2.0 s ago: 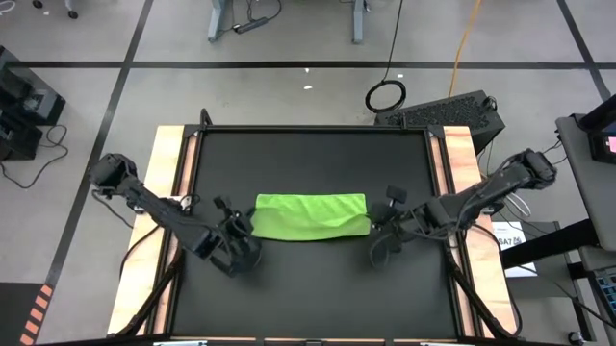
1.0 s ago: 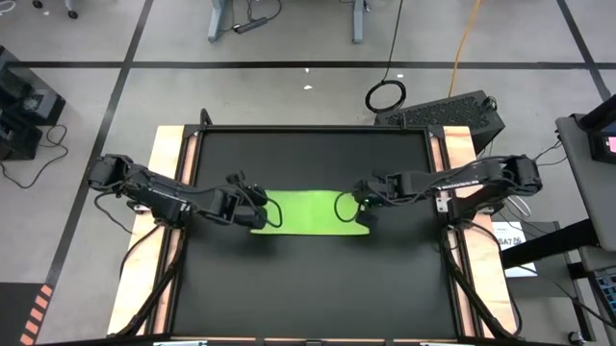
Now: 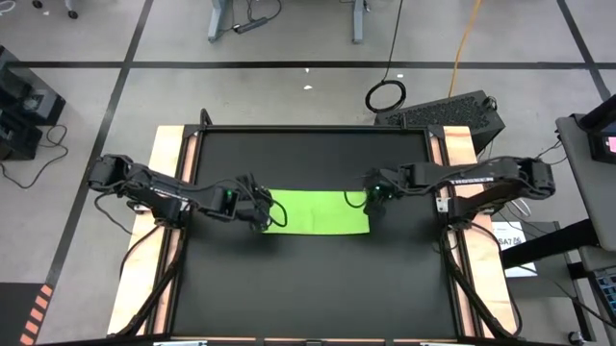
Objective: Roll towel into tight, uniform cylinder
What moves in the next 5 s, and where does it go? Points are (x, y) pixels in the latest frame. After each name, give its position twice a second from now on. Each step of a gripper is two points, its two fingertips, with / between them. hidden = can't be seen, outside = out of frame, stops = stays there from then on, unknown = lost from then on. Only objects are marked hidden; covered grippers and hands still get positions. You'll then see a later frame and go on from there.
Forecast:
green towel: (310, 212) (310, 212) (311, 210) (315, 203) (316, 202) (319, 204) (321, 210) (321, 211) (321, 215) (324, 226) (325, 229)
left gripper: (260, 199)/(257, 219) (264, 202)/(263, 222) (269, 215)/(269, 221) (275, 226)/(275, 232) (275, 222)/(273, 235) (279, 229)/(278, 235) (286, 241)/(285, 249) (289, 240)/(285, 253) (288, 248)/(286, 254) (298, 258)/(294, 265) (301, 260)/(294, 275)
right gripper: (364, 190)/(367, 210) (352, 211)/(357, 230) (345, 214)/(347, 219) (349, 198)/(351, 203) (345, 195)/(348, 208) (314, 224)/(315, 233) (311, 250)/(313, 255) (309, 254)/(310, 261) (305, 260)/(307, 265) (330, 275)/(331, 281) (337, 274)/(340, 287)

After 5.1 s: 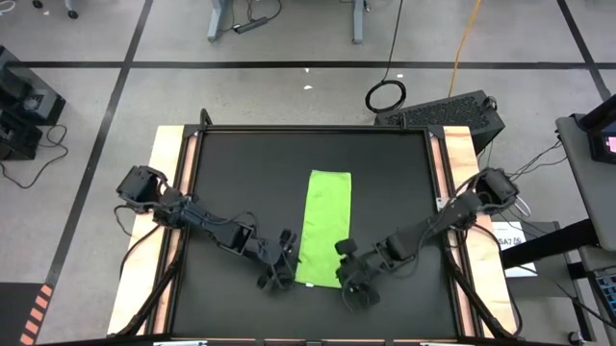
left gripper: (301, 260)/(294, 277) (304, 267)/(296, 281) (305, 267)/(296, 282) (305, 267)/(297, 279) (305, 270)/(300, 275) (305, 272)/(302, 280) (306, 270)/(304, 285) (305, 267)/(304, 283) (303, 263)/(304, 282) (303, 264)/(305, 280) (306, 269)/(307, 277)
right gripper: (337, 273)/(341, 287) (340, 282)/(345, 294) (339, 281)/(343, 291) (339, 277)/(342, 284) (340, 283)/(341, 286) (336, 278)/(337, 281) (335, 272)/(336, 275) stops

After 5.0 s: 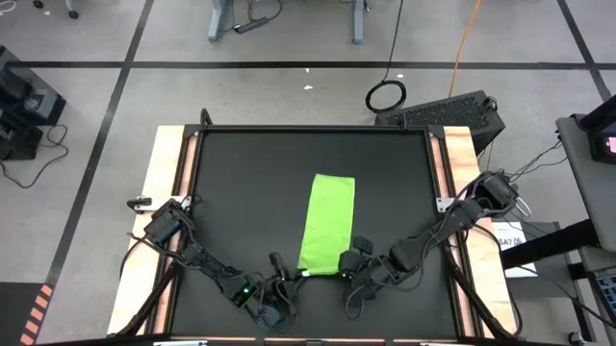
green towel: (327, 225) (330, 231) (332, 235) (333, 239) (331, 243) stops
left gripper: (306, 269)/(307, 277) (309, 281)/(309, 284) (312, 281)/(311, 284) (315, 281)/(314, 284) (313, 284)/(310, 290) (308, 274)/(302, 287) (305, 254)/(294, 276) (302, 246)/(290, 270) (299, 241)/(287, 265) (296, 229)/(292, 250) (296, 215)/(301, 233)
right gripper: (336, 273)/(337, 276) (346, 280)/(346, 283) (349, 283)/(351, 291) (352, 287)/(355, 299) (351, 285)/(355, 298) (355, 267)/(359, 280) (365, 240)/(368, 255) (370, 232)/(372, 247) (373, 228)/(375, 244) stops

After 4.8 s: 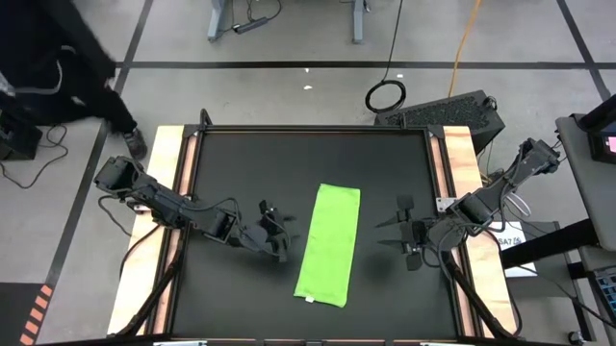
left gripper: (295, 218)/(298, 236) (297, 211)/(305, 228) (300, 211)/(307, 228) (300, 217)/(305, 234) (297, 232)/(299, 250) (295, 248)/(292, 267) (293, 255)/(289, 273) (287, 264)/(282, 283) (289, 273)/(283, 291) (299, 278)/(290, 295) (304, 278)/(295, 296)
right gripper: (374, 227)/(376, 242) (374, 227)/(376, 242) (373, 227)/(375, 243) (372, 247)/(377, 259) (363, 278)/(370, 290) (347, 303)/(353, 317) (339, 305)/(345, 318) (338, 303)/(345, 318) (338, 301)/(344, 315) (339, 299)/(344, 312) (337, 297)/(341, 308)

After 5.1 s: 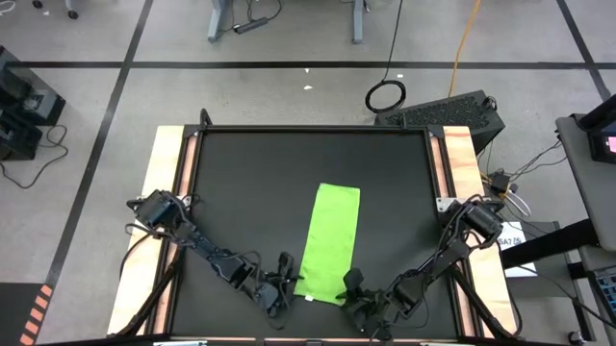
left gripper: (305, 278)/(295, 296) (307, 277)/(300, 294) (310, 275)/(306, 291) (307, 277)/(305, 288) (305, 279)/(304, 284) (306, 284)/(306, 287) (308, 288)/(307, 292) (310, 293)/(309, 297) (316, 299)/(313, 302) stops
right gripper: (336, 297)/(341, 307) (335, 293)/(338, 299) (335, 287)/(335, 291) (335, 286)/(335, 290) (336, 285)/(336, 289) (336, 286)/(336, 290) (337, 288)/(337, 291) (338, 289)/(338, 293) (347, 299)/(349, 312) (348, 302)/(350, 313) (348, 304)/(350, 310)

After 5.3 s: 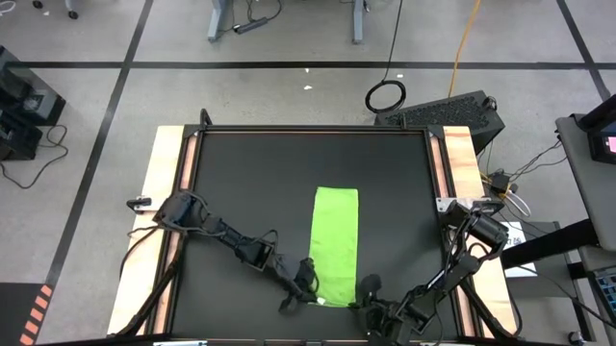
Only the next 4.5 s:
right gripper: (348, 305)/(350, 309) (347, 304)/(349, 308) (347, 303)/(349, 307) (351, 302)/(352, 311) (355, 302)/(356, 316) (358, 307)/(361, 320) (354, 310)/(358, 321) (351, 312)/(354, 319) (351, 311)/(353, 315) (350, 306)/(352, 310)

